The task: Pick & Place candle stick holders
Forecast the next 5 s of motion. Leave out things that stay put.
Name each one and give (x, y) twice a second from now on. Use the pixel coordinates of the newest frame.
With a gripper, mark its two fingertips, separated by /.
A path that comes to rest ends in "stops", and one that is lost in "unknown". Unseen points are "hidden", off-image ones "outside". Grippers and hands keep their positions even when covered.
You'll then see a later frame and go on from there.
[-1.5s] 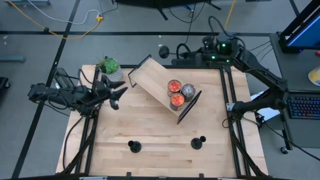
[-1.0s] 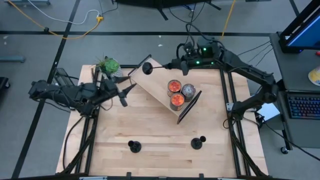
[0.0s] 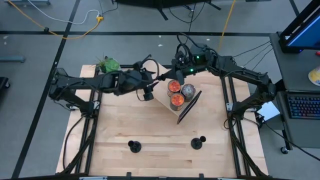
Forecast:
black candlestick holder: (148, 81) (148, 81) (147, 82) (147, 82) (146, 83) (146, 81) (147, 81) (145, 79) (143, 73) (143, 62) (145, 58)
robot's left gripper: (156, 72)/(159, 81) (158, 75)/(160, 82) (160, 77)/(161, 81) (160, 79)/(160, 80) (161, 79)/(161, 79) (160, 78)/(161, 79) (160, 76)/(160, 77) (156, 75)/(156, 76) (151, 68)/(151, 69) (150, 55)/(151, 56) (152, 51)/(153, 52)
robot's right gripper: (163, 76)/(163, 76) (161, 78)/(161, 78) (160, 78)/(160, 78) (160, 78)/(160, 78) (159, 79)/(160, 78) (158, 76)/(158, 75) (158, 75)/(158, 74) (164, 68)/(164, 67) (168, 67)/(168, 66) (168, 69)/(168, 67) (168, 70)/(168, 68)

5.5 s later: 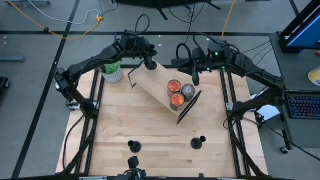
robot's left gripper: (156, 52)/(157, 53) (157, 52)/(157, 53) (156, 52)/(157, 53) (156, 54)/(157, 55) (155, 55)/(156, 57) (151, 58)/(154, 62) (139, 63)/(143, 69) (128, 92)/(131, 98) (122, 110)/(126, 116) (123, 119)/(129, 125) (124, 122)/(130, 128)
robot's right gripper: (178, 70)/(178, 67) (187, 72)/(187, 69) (191, 74)/(191, 71) (191, 74)/(191, 71) (191, 74)/(191, 71) (191, 74)/(191, 71) (191, 74)/(191, 71) (191, 74)/(191, 71) (194, 77)/(194, 74) (201, 86)/(201, 83) (208, 93)/(208, 90)

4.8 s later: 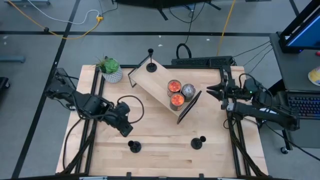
black candlestick holder: (134, 146) (134, 146) (134, 146) (134, 146) (134, 146) (134, 146) (134, 144) (134, 120) (134, 80) (139, 71) (141, 67)
robot's left gripper: (124, 122)/(130, 128) (124, 124)/(130, 130) (124, 134)/(130, 140) (125, 138)/(131, 144) (124, 138)/(129, 144) (127, 142)/(131, 146) (128, 140)/(129, 141) (128, 120)/(128, 120) (122, 79)/(122, 79) (129, 68)/(130, 68) (131, 63)/(132, 63)

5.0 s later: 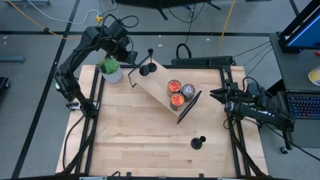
robot's left gripper: (131, 63)/(132, 63) (131, 65)/(131, 65) (130, 65)/(132, 66) (129, 65)/(133, 66) (129, 58)/(135, 59) (131, 64)/(136, 66) (151, 98)/(154, 105) (171, 121)/(174, 130) (181, 122)/(184, 131) (196, 129)/(197, 135) (202, 127)/(205, 131)

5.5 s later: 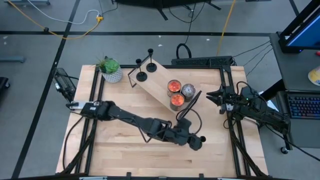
robot's left gripper: (197, 136)/(201, 138) (197, 140)/(201, 142) (192, 143)/(195, 148) (193, 142)/(196, 147) (195, 141)/(197, 146) (198, 136)/(200, 141) (199, 138)/(200, 142) (199, 137)/(201, 142) (201, 138)/(202, 144) (201, 136)/(202, 143) (203, 136)/(204, 142)

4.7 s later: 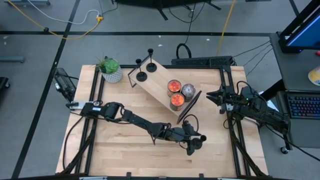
black candlestick holder: (198, 142) (198, 142) (199, 145) (201, 147) (204, 144) (189, 130) (162, 110) (135, 90) (134, 81) (139, 74) (145, 69)
robot's left gripper: (202, 135)/(203, 142) (203, 136)/(205, 142) (204, 140)/(205, 144) (207, 143)/(207, 144) (214, 142)/(214, 143) (208, 129)/(209, 130) (174, 109)/(175, 111) (149, 87)/(150, 88) (142, 72)/(143, 72) (146, 69)/(147, 70) (151, 66)/(153, 67)

